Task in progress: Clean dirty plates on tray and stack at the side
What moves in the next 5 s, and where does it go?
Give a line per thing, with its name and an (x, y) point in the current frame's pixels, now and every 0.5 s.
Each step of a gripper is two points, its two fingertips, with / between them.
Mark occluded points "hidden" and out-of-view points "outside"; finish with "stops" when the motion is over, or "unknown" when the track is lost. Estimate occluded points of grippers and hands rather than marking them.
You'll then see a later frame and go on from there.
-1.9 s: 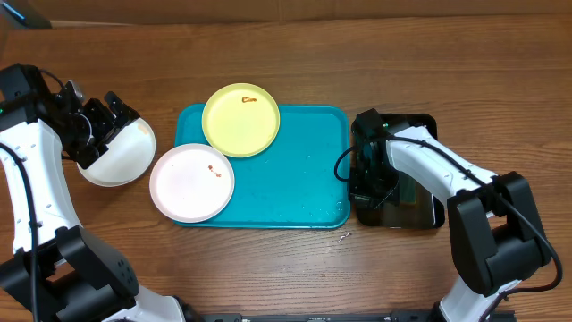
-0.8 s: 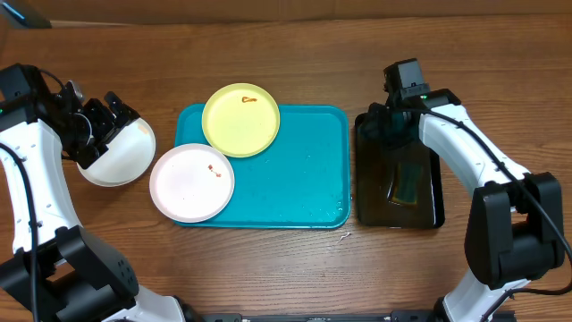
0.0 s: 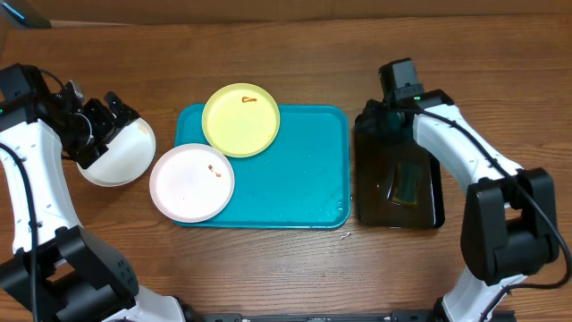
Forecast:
robot's right gripper: (369, 128)/(369, 128) (356, 136)/(356, 136) (360, 136)/(364, 137) (328, 108)/(352, 110) (309, 90)/(334, 90) (303, 84)/(332, 83) (299, 105)/(330, 105) stops

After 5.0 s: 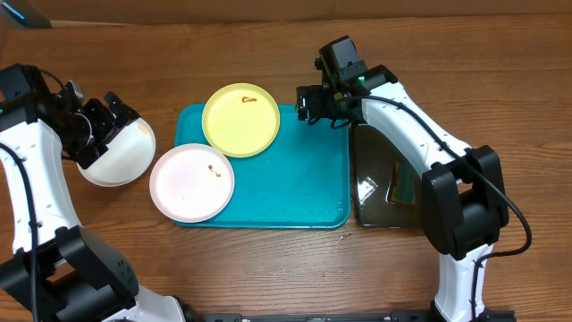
yellow plate: (240, 120) (240, 120) (240, 120) (241, 119) (242, 121) (252, 130) (284, 140) (303, 147) stops
robot's left gripper: (108, 147)/(138, 116) (108, 147)/(138, 116) (108, 147)/(138, 116) (108, 147)/(138, 116) (108, 147)/(138, 116) (108, 147)/(138, 116) (108, 147)/(138, 116) (108, 147)/(138, 116) (108, 148)/(138, 116) (106, 144)/(136, 113) (121, 148)/(146, 119)
robot's right gripper: (297, 109)/(333, 108) (295, 103)/(330, 102) (283, 104)/(311, 102) (274, 115)/(289, 112) (278, 117)/(287, 116) (289, 125)/(289, 125) (339, 146)/(339, 146) (325, 152)/(339, 156) (426, 78)/(477, 98) (473, 74)/(521, 102) (473, 74)/(521, 102)

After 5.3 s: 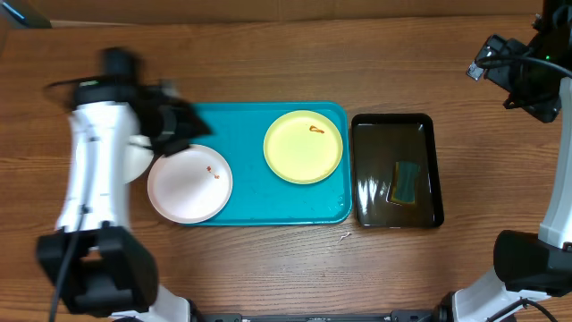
yellow plate: (303, 147) (303, 147) (303, 147) (306, 155) (278, 155) (271, 150) (279, 149) stops
robot's left gripper: (197, 146)/(217, 134) (287, 151)/(302, 149) (268, 160)/(280, 157) (271, 173)/(276, 171) (226, 162)/(229, 162) (232, 155)/(241, 155) (241, 155)/(262, 155) stops
robot's right gripper: (473, 74)/(521, 102) (473, 74)/(521, 102) (473, 74)/(521, 102) (473, 74)/(521, 102) (473, 74)/(521, 102) (470, 72)/(518, 102) (410, 121)/(444, 132) (396, 161)/(425, 170) (406, 174)/(407, 174) (399, 192)/(414, 197) (397, 178)/(409, 183)

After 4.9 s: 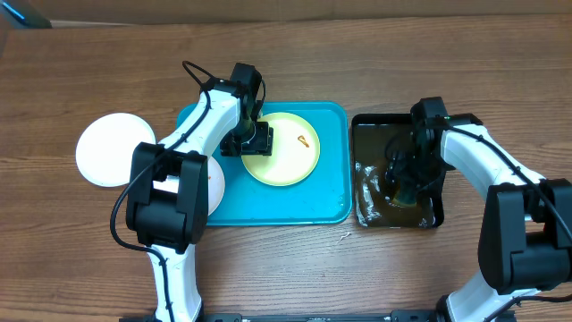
yellow plate: (281, 149) (285, 151) (290, 153) stops
green and yellow sponge: (406, 186) (403, 175) (400, 163) (367, 144) (318, 136) (315, 145) (305, 146) (301, 140) (314, 139) (308, 148) (301, 144)
robot's left gripper: (240, 155)/(266, 154) (252, 154)/(255, 154) stops
robot's right gripper: (389, 180)/(417, 190) (405, 183)/(406, 184) (403, 160)/(403, 160) (363, 131)/(363, 131) (302, 114)/(302, 114) (310, 131)/(310, 131) (303, 144)/(303, 144) (297, 128)/(297, 128) (312, 129)/(312, 129) (310, 147)/(310, 147) (299, 145)/(299, 145)

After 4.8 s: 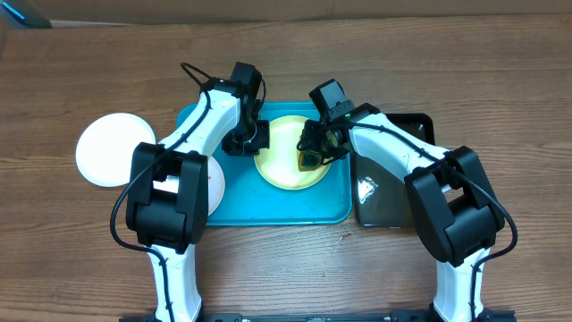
yellow plate: (293, 152) (293, 152) (293, 152) (293, 152) (293, 152) (301, 140) (310, 125) (335, 120) (370, 116) (382, 110) (383, 126)
green and yellow sponge: (310, 151) (284, 131) (365, 146) (393, 177) (396, 181) (396, 181) (396, 181) (396, 181) (396, 181) hidden (396, 181)
robot's left gripper: (255, 154)/(255, 154) (255, 154)/(255, 154) (249, 155)/(260, 154) (252, 153)/(259, 153) (253, 154)/(258, 153) (265, 159)/(266, 159) (261, 128)/(261, 128) (302, 112)/(302, 112) (338, 113)/(338, 113) (360, 101)/(360, 101) (345, 101)/(346, 102)
robot's right gripper: (308, 148)/(308, 148) (285, 124)/(285, 124) (365, 138)/(365, 138) (394, 176)/(399, 177) (406, 119)/(446, 135) (455, 110)/(495, 133) stops

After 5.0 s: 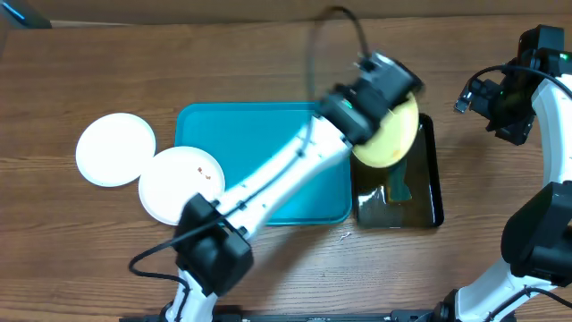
yellow plate: (383, 126) (226, 97) (125, 126) (109, 150) (113, 151) stops
pale pink plate: (181, 185) (181, 185) (181, 185) (181, 185) (183, 185) (185, 185) (185, 185) (185, 185) (185, 185) (206, 171) (258, 162)
robot's left gripper: (345, 101)/(346, 102) (178, 102)/(178, 102) (74, 154)/(74, 154) (75, 170)/(76, 169) (100, 182)/(116, 161) (118, 210)/(135, 192) (141, 203)/(151, 192) (153, 202)/(162, 193) (133, 194)/(142, 187) (161, 192)/(161, 192) (229, 163)/(229, 163)

